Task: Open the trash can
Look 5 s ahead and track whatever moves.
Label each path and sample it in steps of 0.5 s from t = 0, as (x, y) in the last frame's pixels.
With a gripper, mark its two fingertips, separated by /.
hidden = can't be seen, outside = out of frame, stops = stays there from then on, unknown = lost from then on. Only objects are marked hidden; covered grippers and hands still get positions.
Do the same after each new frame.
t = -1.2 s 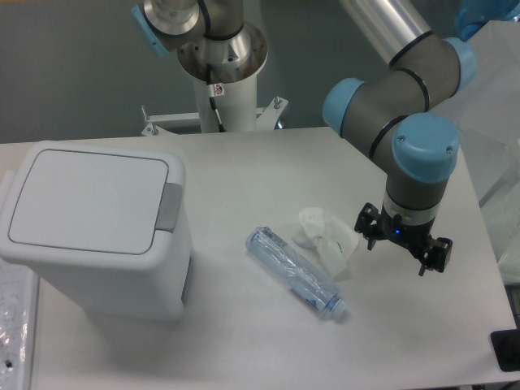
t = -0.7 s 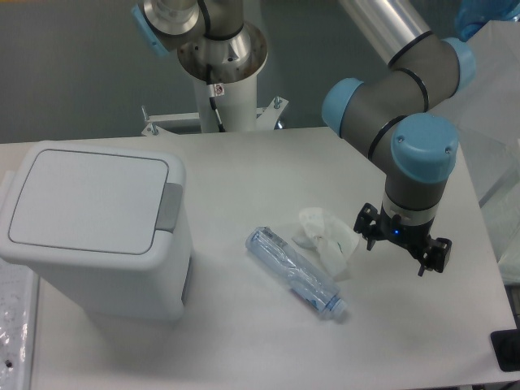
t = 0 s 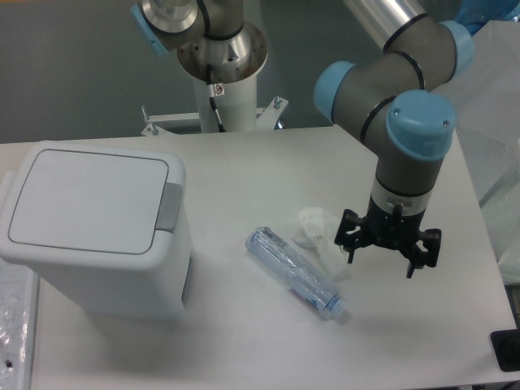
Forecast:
white trash can lid: (89, 202) (89, 202) (89, 202) (89, 202) (89, 202) (89, 202) (89, 202) (89, 202) (89, 202) (89, 202) (64, 187)
gripper: (411, 270)/(356, 258) (373, 276)/(317, 272) (341, 268)/(284, 264) (303, 270)/(239, 258) (251, 228)/(191, 214) (242, 226)/(183, 212) (231, 225)/(175, 211) (232, 228)/(176, 214) stops

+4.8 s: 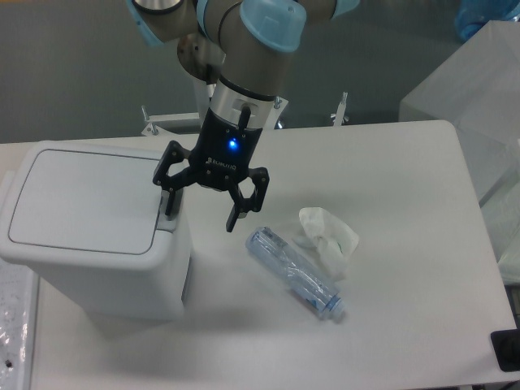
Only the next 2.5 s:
white trash can lid: (89, 202) (32, 168) (13, 169) stops
gripper: (231, 229)/(175, 215) (231, 230)/(176, 217) (237, 228)/(177, 212) (302, 240)/(239, 228) (388, 239)/(329, 233) (416, 245)/(360, 235)

